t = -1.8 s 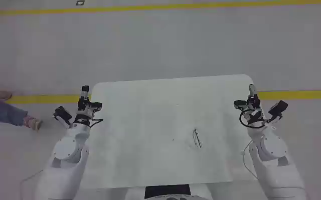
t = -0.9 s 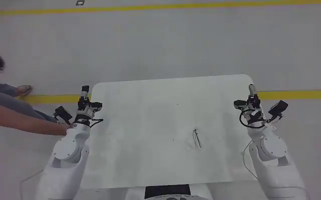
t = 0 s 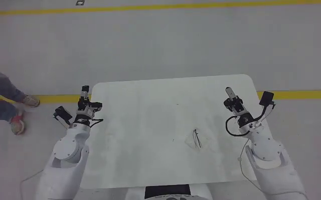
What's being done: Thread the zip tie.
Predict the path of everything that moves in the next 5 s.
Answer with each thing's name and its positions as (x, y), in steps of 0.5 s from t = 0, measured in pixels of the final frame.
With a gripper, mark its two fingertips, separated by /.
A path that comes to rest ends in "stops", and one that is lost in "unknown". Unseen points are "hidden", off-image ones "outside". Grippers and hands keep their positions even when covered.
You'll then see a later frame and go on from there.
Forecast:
right gripper: (227, 88)/(225, 103) (202, 95)/(210, 106) (198, 99)/(207, 109) (195, 104)/(205, 113) (192, 112)/(202, 120) (191, 123)/(200, 129) (188, 133)/(199, 136) (185, 141)/(197, 142) (185, 143)/(197, 143) (182, 147)/(195, 146) (181, 148)/(194, 146)

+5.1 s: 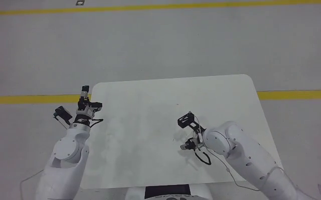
right gripper: (181, 147)/(194, 146) (181, 145)/(194, 145) (182, 143)/(194, 143) (187, 141)/(194, 142) (190, 139)/(194, 141) stops

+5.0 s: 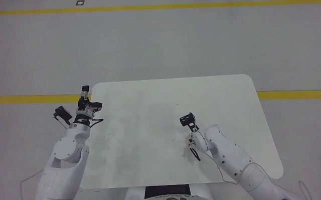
black zip tie: hidden hidden (192, 139) (191, 138) (189, 135) (186, 132) (182, 127) (180, 117) (181, 106) (183, 100) (186, 98)
left gripper: (86, 86)/(100, 105) (86, 86)/(100, 105) (86, 86)/(100, 105) (86, 86)/(100, 105) (86, 86)/(100, 105) (86, 86)/(100, 105) (86, 86)/(100, 105) (86, 86)/(100, 105) (86, 86)/(100, 105) (90, 84)/(102, 102) (108, 89)/(110, 100)
right gripper: (191, 140)/(194, 140) (192, 140)/(193, 140) (191, 139)/(192, 139) (190, 136)/(191, 137) (189, 133)/(190, 134) (186, 128)/(187, 129) (182, 124)/(183, 125) (180, 114)/(181, 115) (181, 103)/(182, 105) (184, 99)/(184, 100) (186, 97)/(187, 98)

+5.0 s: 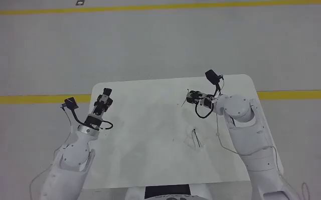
black zip tie: (186, 98) (187, 97) (186, 98) (182, 95) (181, 93) (179, 92) (176, 92) (173, 92) (169, 92) (167, 91) (166, 90)
left gripper: (108, 89)/(110, 100) (128, 102)/(113, 97) (147, 117)/(124, 96) (152, 120)/(135, 96) (153, 122)/(145, 96) (151, 125)/(150, 98) (152, 124)/(152, 99) (154, 122)/(155, 96) (157, 119)/(157, 94) (158, 117)/(159, 92) (159, 115)/(160, 90)
right gripper: (186, 97)/(187, 98) (187, 96)/(188, 97) (186, 97)/(186, 98) (183, 94)/(183, 95) (181, 93)/(181, 94) (179, 92)/(179, 93) (176, 91)/(177, 92) (173, 91)/(173, 92) (169, 91)/(170, 92) (167, 90)/(168, 91) (166, 90)/(167, 91)

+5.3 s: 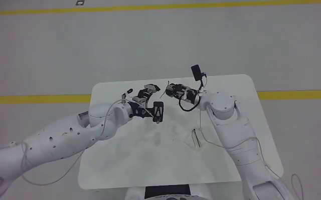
black zip tie: (166, 90) (165, 90) (162, 91) (162, 92) (161, 94) (160, 95) (157, 93) (154, 94) (154, 97) (152, 96) (150, 101)
left gripper: (160, 114)/(160, 89) (160, 107)/(161, 95) (161, 100)/(162, 98) (161, 100)/(161, 98) (160, 100)/(160, 98) (159, 100)/(159, 98) (154, 97)/(154, 96) (148, 97)/(148, 96) (147, 101)/(147, 100) (146, 101)/(146, 100) (144, 107)/(144, 105)
right gripper: (166, 89)/(166, 90) (165, 89)/(166, 90) (163, 90)/(164, 91) (162, 91)/(163, 92) (162, 89)/(164, 94) (163, 84)/(170, 97) (170, 81)/(178, 99) (175, 80)/(182, 99) stops

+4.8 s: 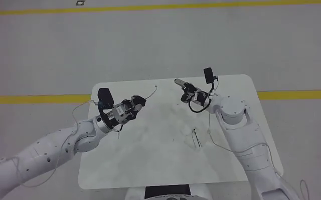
black zip tie: (151, 94) (149, 108) (151, 108) (157, 116) (157, 120) (158, 120) (160, 123) (162, 126) (162, 128) (159, 123) (155, 120)
left gripper: (145, 100)/(145, 99) (144, 113)/(144, 111) (145, 112)/(145, 110) (151, 119)/(151, 118) (152, 123)/(152, 121) (153, 122)/(153, 121) (155, 126)/(155, 124) (157, 129)/(157, 127) (157, 130)/(157, 128) (154, 125)/(154, 124) (151, 123)/(151, 121)

